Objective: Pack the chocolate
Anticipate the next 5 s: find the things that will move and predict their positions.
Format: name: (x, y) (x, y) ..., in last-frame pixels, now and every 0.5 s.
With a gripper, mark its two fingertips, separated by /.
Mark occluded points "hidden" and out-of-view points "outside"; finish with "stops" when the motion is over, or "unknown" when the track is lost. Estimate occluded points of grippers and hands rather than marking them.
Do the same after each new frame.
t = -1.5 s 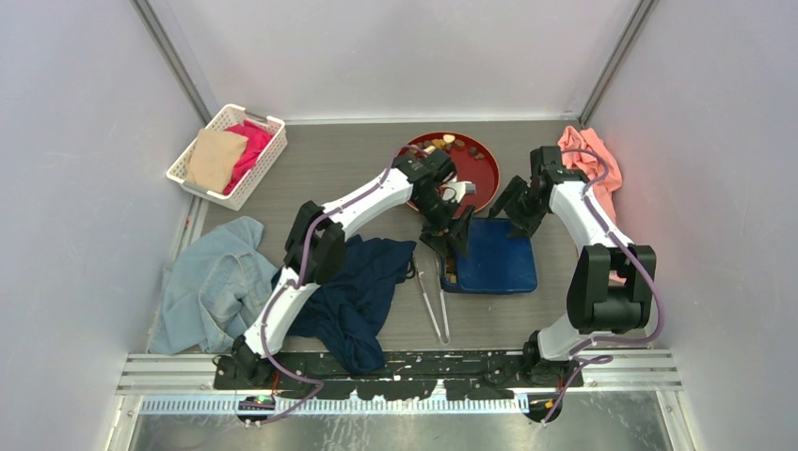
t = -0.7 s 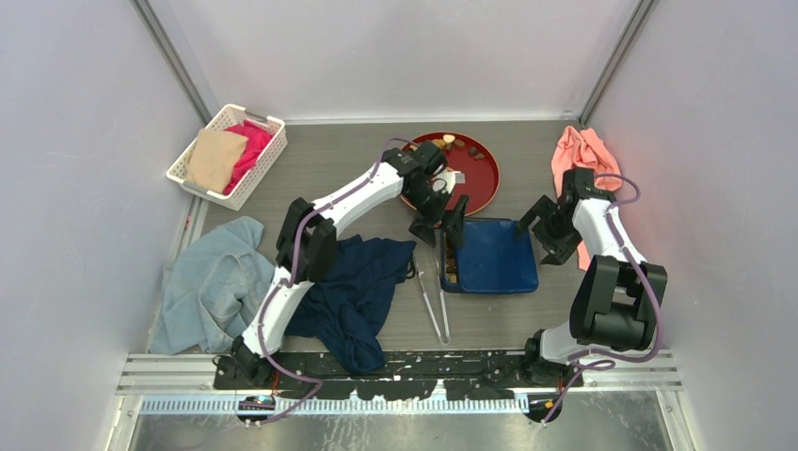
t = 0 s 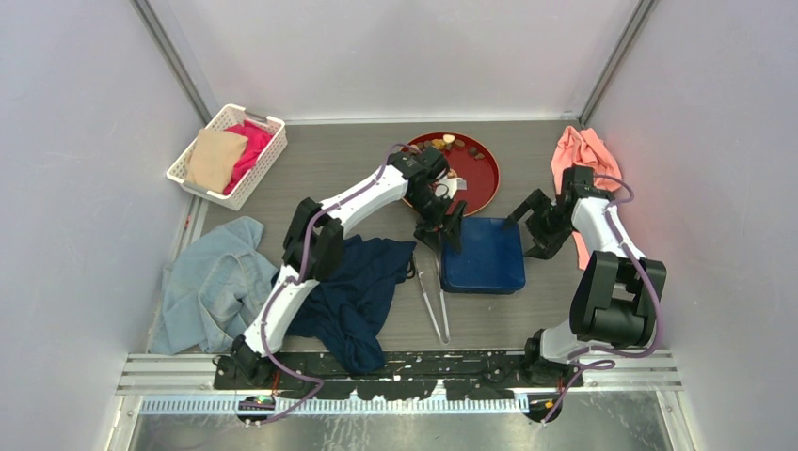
robot's left gripper: (441, 252)/(460, 252) (438, 249)/(454, 248) (438, 248)/(454, 246) (438, 247)/(454, 244) (435, 249)/(452, 247) (433, 249)/(453, 246) (432, 228)/(451, 226) stops
robot's right gripper: (503, 228)/(524, 253) (503, 222)/(522, 247) (501, 244)/(525, 268) (469, 286)/(496, 305) (470, 270)/(498, 287) (468, 256)/(497, 273) (478, 236)/(505, 253) (491, 233)/(514, 250) (500, 218)/(503, 221) (502, 210)/(505, 213) (499, 203)/(500, 203)

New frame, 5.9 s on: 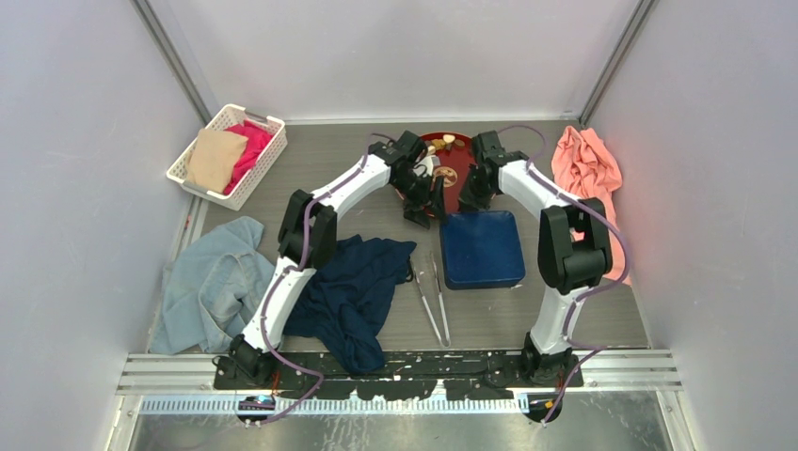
robot's left gripper: (429, 227)/(445, 223) (429, 226)/(445, 222) (430, 226)/(446, 221) (431, 227)/(446, 221) (430, 227)/(446, 221) (430, 227)/(446, 221) (431, 226)/(446, 221) (431, 226)/(446, 221) (422, 216)/(439, 213) (408, 200)/(423, 199) (394, 190)/(410, 189)
robot's right gripper: (461, 209)/(461, 209) (469, 193)/(469, 194) (468, 207)/(468, 207) (459, 215)/(459, 215) (462, 211)/(463, 212) (498, 189)/(498, 190) (507, 214)/(507, 214) (515, 197)/(516, 198) (507, 197)/(510, 198) (474, 198)/(477, 199) (434, 205)/(436, 205)

